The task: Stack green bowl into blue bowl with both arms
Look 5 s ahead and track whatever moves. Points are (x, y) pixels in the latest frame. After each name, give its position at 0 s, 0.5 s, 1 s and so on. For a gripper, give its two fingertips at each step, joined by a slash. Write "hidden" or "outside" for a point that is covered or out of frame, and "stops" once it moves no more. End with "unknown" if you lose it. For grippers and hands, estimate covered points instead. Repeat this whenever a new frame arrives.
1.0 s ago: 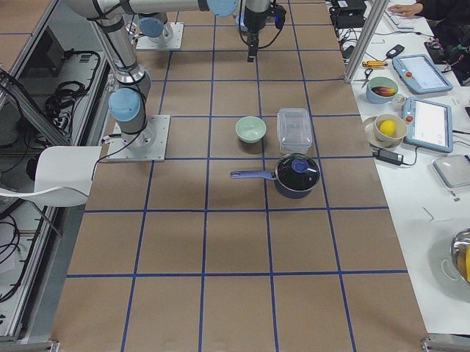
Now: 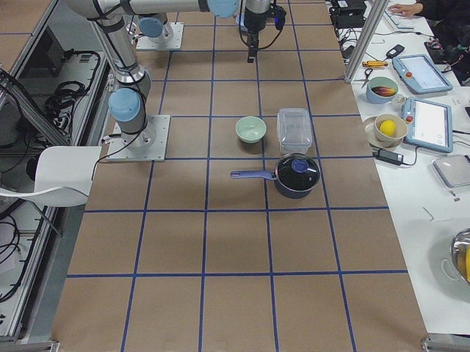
green bowl: (250, 129) (250, 129) (250, 129) (250, 129) (250, 129) (251, 129) (253, 129) (255, 126) (259, 121) (263, 117) (264, 114)
blue bowl: (247, 22) hidden hidden hidden (247, 22) (249, 22) (253, 23) (256, 31) (258, 49) (259, 66) (259, 72)
right gripper: (250, 63)/(252, 60) (255, 80)/(257, 77) (260, 97)/(262, 93) (259, 118)/(260, 112) (258, 139)/(258, 132) (258, 144)/(258, 137) (259, 142)/(259, 138) (261, 139)/(261, 136) (265, 134)/(265, 131) (269, 130)/(269, 127) (269, 128)/(269, 125)
left gripper: outside outside outside outside (247, 31)/(248, 26) (249, 31)/(250, 27) (253, 31)/(254, 28) (256, 38)/(256, 35) (258, 56)/(258, 53) (260, 72)/(260, 69) (258, 76)/(258, 73)

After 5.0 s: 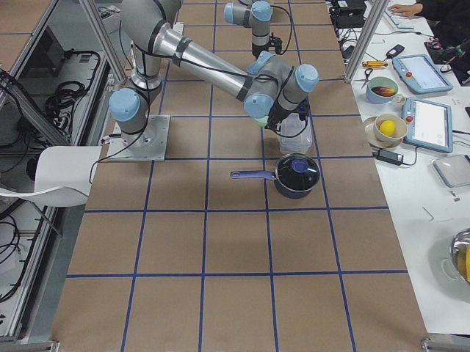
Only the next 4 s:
green bowl: (264, 114) (264, 95) (263, 79) (262, 75) (260, 70) stops
right gripper: (269, 128)/(269, 125) (269, 107)/(269, 104) (268, 91)/(268, 88) (266, 84)/(266, 81) (264, 78)/(264, 75) (263, 78)/(263, 75) (261, 76)/(261, 73) (257, 71)/(258, 67) (253, 66)/(255, 62)
left gripper: (258, 76)/(258, 73) (266, 45)/(266, 41) (271, 22)/(271, 18) outside outside outside outside outside outside

